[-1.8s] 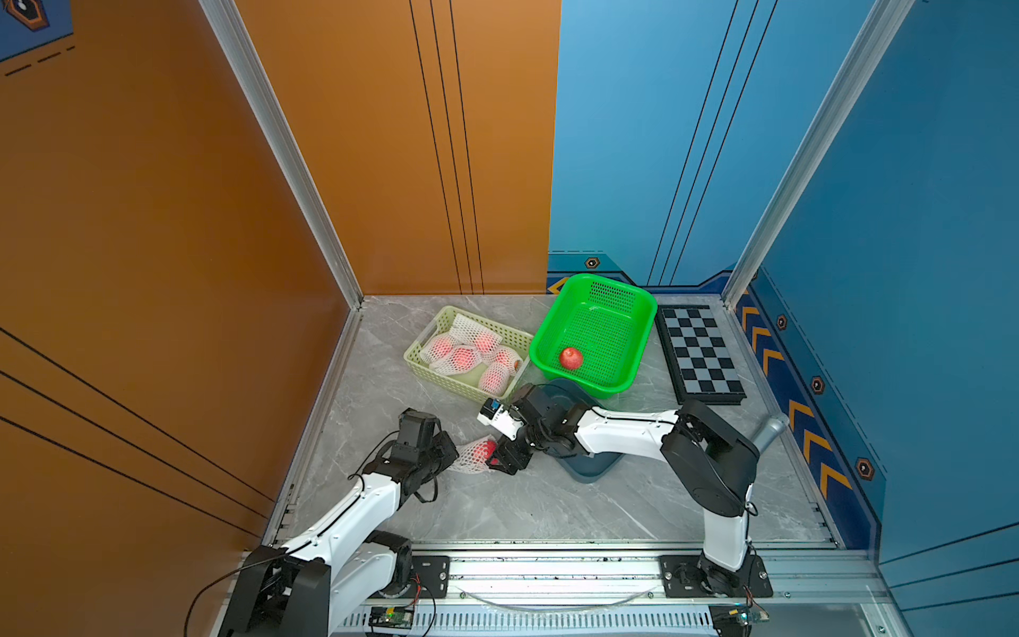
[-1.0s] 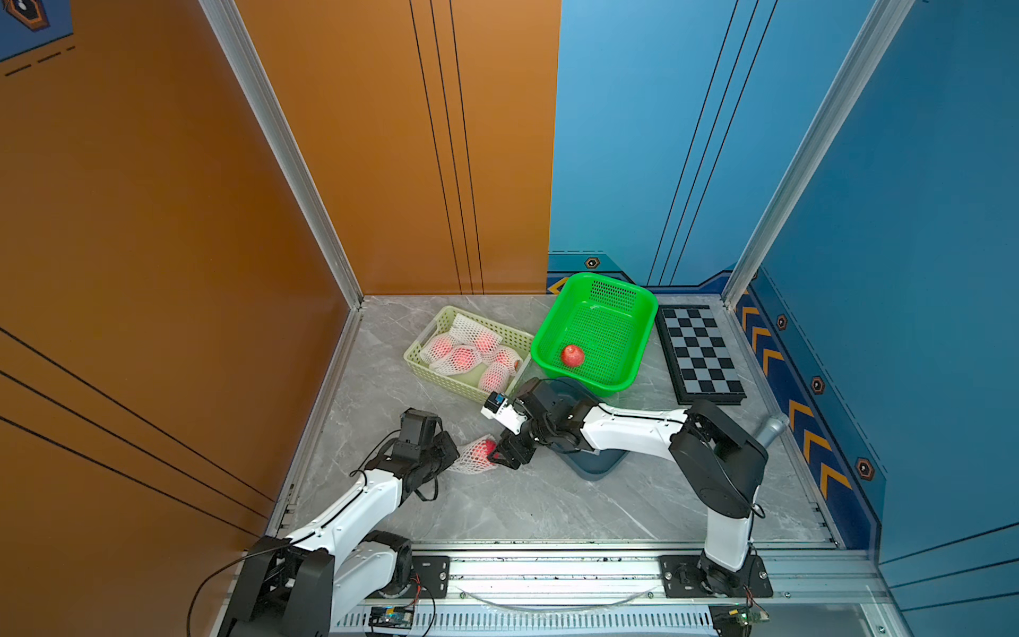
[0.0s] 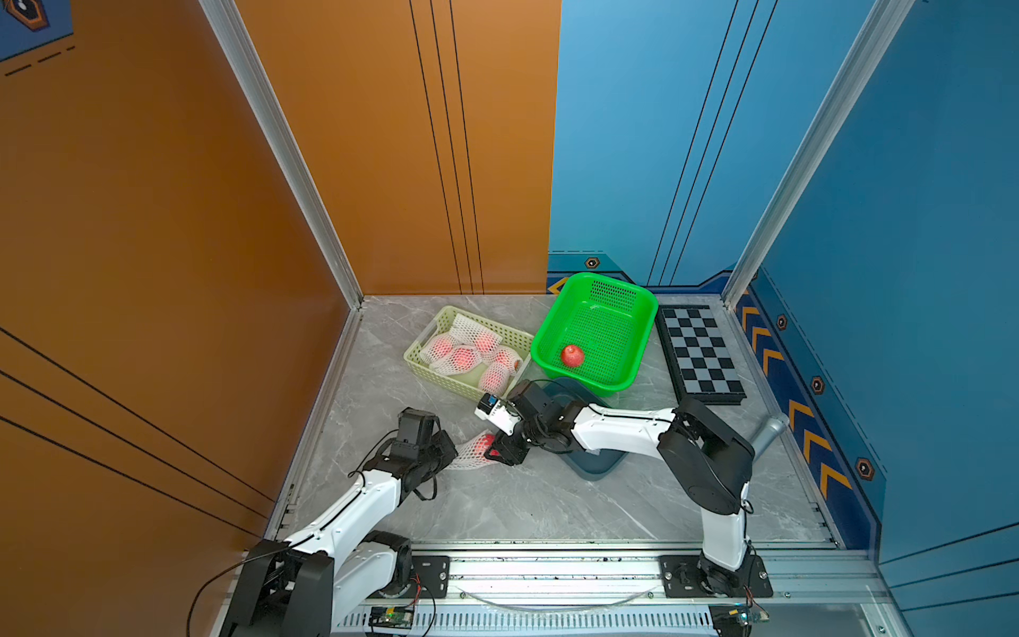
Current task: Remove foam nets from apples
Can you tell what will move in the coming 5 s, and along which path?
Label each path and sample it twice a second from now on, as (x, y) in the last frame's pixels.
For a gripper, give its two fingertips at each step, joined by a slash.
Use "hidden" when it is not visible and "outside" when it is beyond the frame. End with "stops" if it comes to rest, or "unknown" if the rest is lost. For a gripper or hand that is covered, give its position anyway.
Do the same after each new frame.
red apple: (487, 446) (486, 451) (503, 460) (517, 472) (530, 483) (538, 492) (537, 484) (545, 449) (572, 371) (590, 351) (594, 355)
white foam net: (473, 451) (471, 454) (470, 452) (468, 450) (466, 447) (466, 447) (468, 440) (479, 427) (515, 415) (564, 404) (589, 412)
robot's left gripper: (449, 450)/(450, 449) (447, 450)/(448, 449) (446, 448)/(446, 447) (442, 443)/(442, 442) (441, 437)/(442, 436) (441, 436)/(442, 435) (444, 428)/(444, 427) (440, 411)/(441, 410) (491, 394)/(492, 394) (554, 381)/(555, 381) (575, 388)/(578, 388)
robot's right gripper: (487, 455)/(496, 440) (491, 455)/(502, 437) (500, 453)/(521, 421) (503, 457)/(520, 428) (510, 481)/(528, 450) (523, 499)/(541, 461) (534, 499)/(548, 469) (533, 468)/(546, 446) (569, 362)/(589, 354) (578, 351)/(599, 346) (580, 349)/(610, 343)

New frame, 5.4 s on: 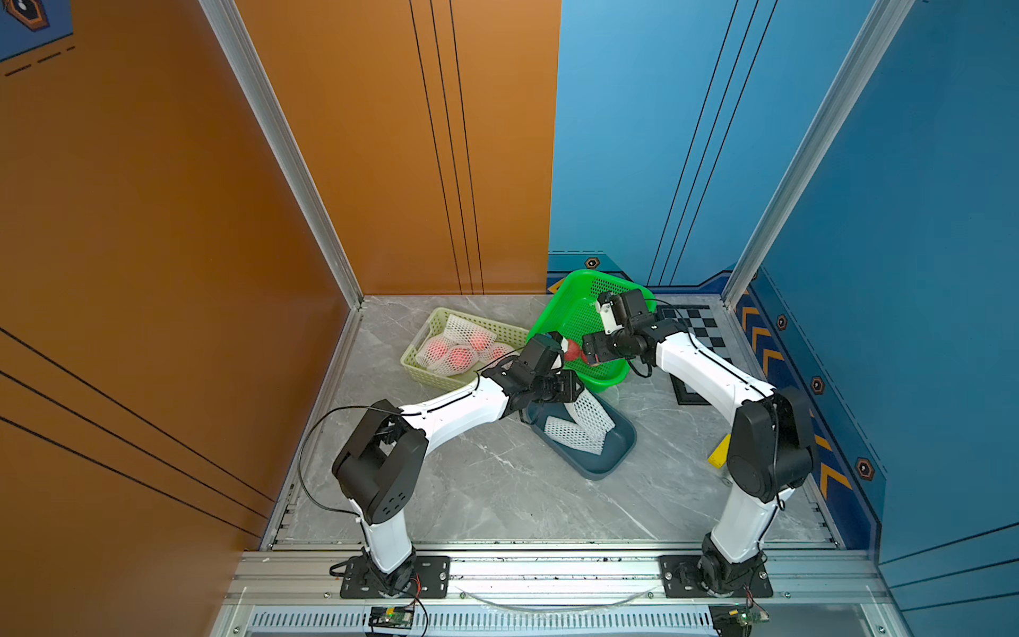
white foam net: (468, 333) (468, 333) (468, 333) (468, 333) (468, 333) (468, 333) (468, 333) (471, 334) (473, 331) (498, 351) (524, 371)
robot's left gripper: (572, 388)/(585, 387) (560, 391)/(582, 390) (551, 396)/(580, 394) (528, 389)/(559, 382) (483, 372)/(515, 362) (449, 344)/(479, 334) (441, 327)/(465, 319) (458, 323)/(470, 319) (464, 313)/(464, 312) (463, 312)/(464, 312) (496, 345)/(497, 345)
robot's right gripper: (584, 349)/(618, 341) (583, 394)/(617, 378) (579, 418)/(597, 407) (589, 416)/(595, 413) (581, 420)/(604, 405) (579, 407)/(608, 388) (582, 404)/(611, 384) (586, 401)/(616, 382) (585, 401)/(615, 383) (583, 400)/(613, 381) (565, 401)/(593, 380)

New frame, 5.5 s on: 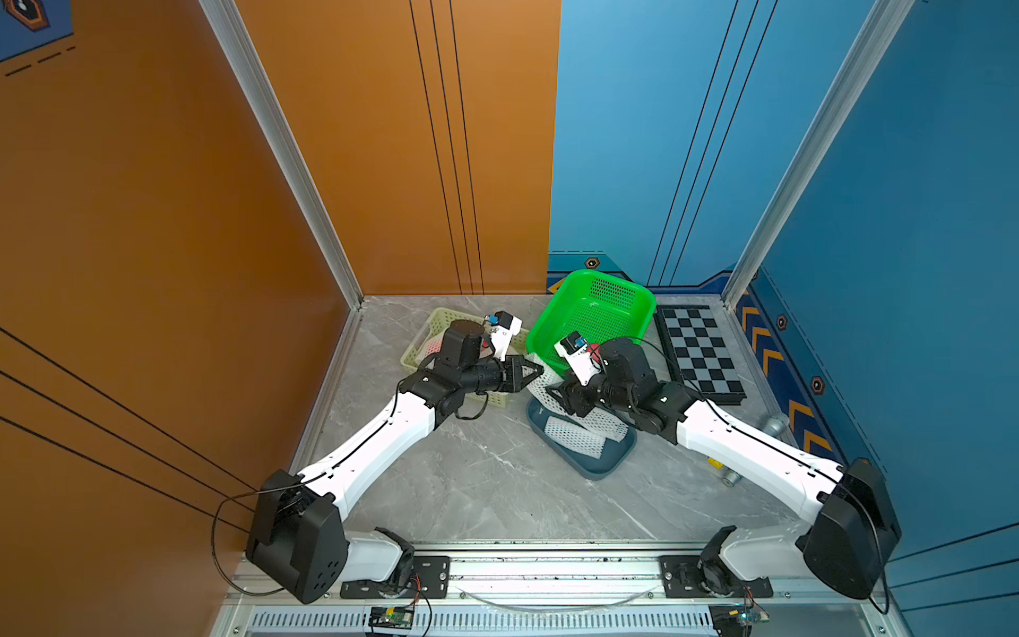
white foam net: (549, 390) (561, 395) (572, 400) (581, 408) (586, 424) (572, 425) (580, 414) stops
robot's left gripper: (542, 370)/(542, 370) (536, 368)/(549, 368) (518, 349)/(545, 345) (488, 331)/(519, 322) (472, 328)/(502, 318) (477, 334)/(505, 323) (483, 332)/(509, 321) (543, 362)/(559, 359) (573, 394)/(579, 394) (572, 396)/(572, 396) (554, 392)/(580, 393)
robot's right gripper: (547, 389)/(565, 374) (559, 383)/(560, 383) (585, 399)/(586, 398) (598, 416)/(599, 416) (601, 430)/(602, 429) (581, 434)/(604, 419) (585, 430)/(614, 412) (590, 424)/(619, 409) (586, 421)/(614, 408) (609, 402)/(640, 393) (628, 394)/(660, 389)

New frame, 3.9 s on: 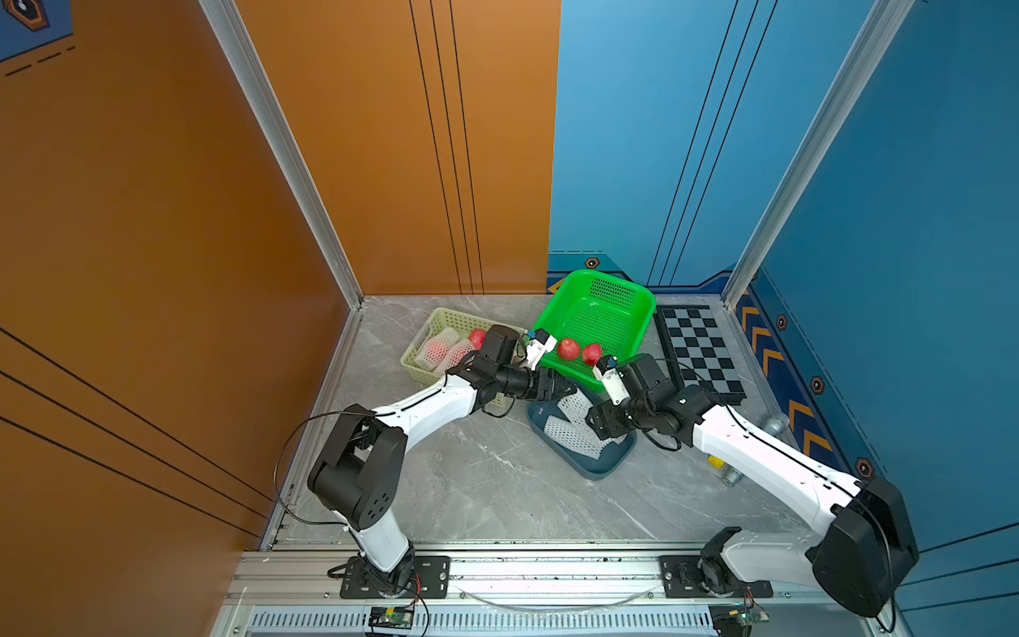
robot's left gripper: (566, 391)/(577, 391) (572, 394)/(572, 394) (559, 394)/(583, 396) (545, 387)/(573, 388) (549, 389)/(577, 390) (524, 363)/(552, 362) (488, 334)/(516, 325) (486, 319)/(503, 316) (476, 332)/(497, 332) stops
robot's right gripper: (587, 421)/(615, 408) (602, 408)/(631, 399) (629, 393)/(661, 388) (617, 401)/(647, 395) (589, 412)/(596, 409) (586, 418)/(607, 409) (589, 412)/(616, 400) (601, 405)/(630, 393) stops

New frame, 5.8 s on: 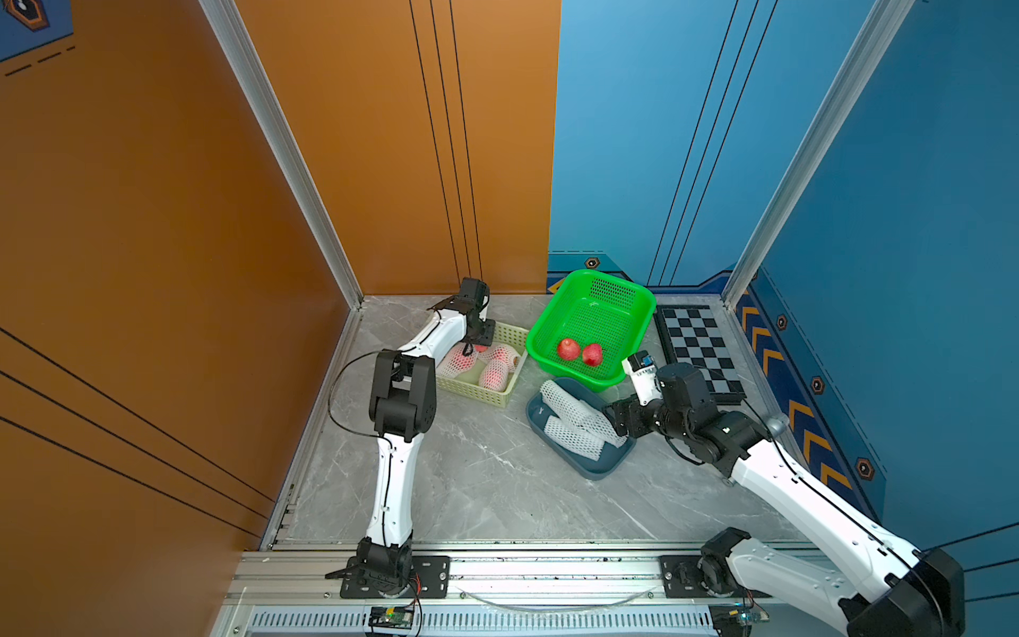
red apple: (479, 339) hidden hidden hidden (578, 361) stops
robot's left gripper: (475, 334)/(491, 337) (491, 309)/(508, 312) (565, 330)/(581, 337) (573, 345)/(590, 351) (569, 345)/(592, 353) (505, 336)/(540, 343) (456, 356)/(485, 355) (448, 362)/(468, 361) (453, 360)/(456, 360) (454, 353)/(455, 353) (453, 345)/(462, 344)
robot's right gripper: (603, 409)/(631, 399) (610, 403)/(639, 396) (620, 394)/(657, 393) (638, 396)/(678, 399) (638, 400)/(679, 403) (614, 406)/(652, 404) (593, 402)/(629, 396) stops

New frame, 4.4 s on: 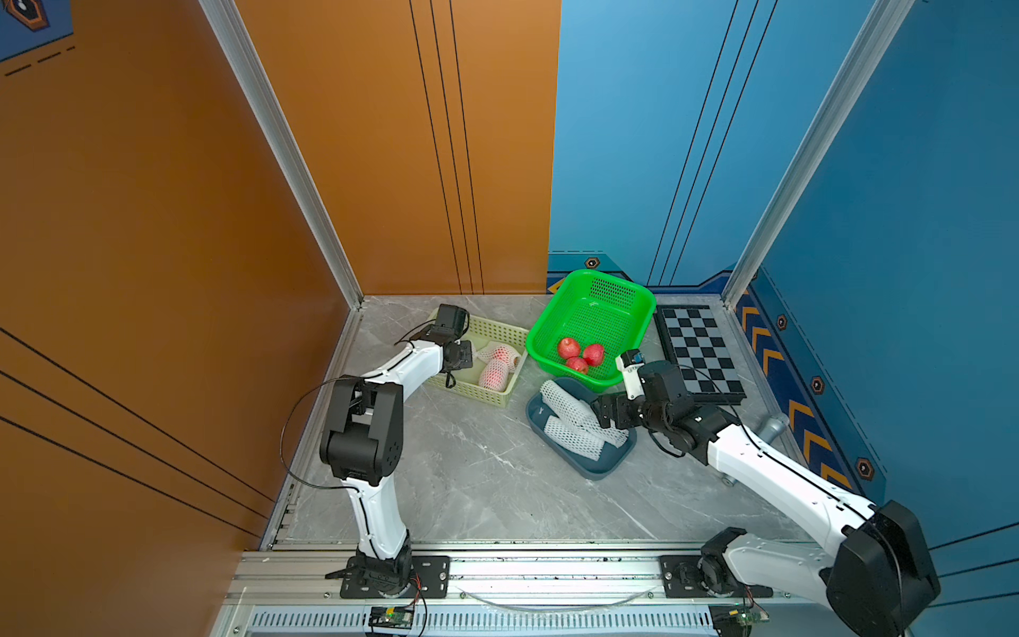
apple in foam net: hidden (462, 361) hidden hidden hidden (500, 347) (511, 415) (502, 459) (495, 463) stops
robot's left gripper: (455, 358)/(455, 358) (454, 341)/(459, 341) (451, 363)/(472, 360) (458, 361)/(465, 360) (460, 346)/(460, 346) (485, 349)/(486, 349) (502, 430)/(503, 430) (488, 475)/(488, 475) (478, 479)/(479, 479) (471, 476)/(476, 476) (469, 475)/(475, 475)
robot's right gripper: (591, 404)/(627, 397) (590, 402)/(626, 395) (589, 402)/(625, 394) (589, 402)/(625, 394) (589, 402)/(625, 395) (580, 396)/(614, 388) (565, 403)/(594, 390) (530, 445)/(540, 434) (509, 449)/(517, 441) (496, 461)/(506, 449) (491, 466)/(505, 448)

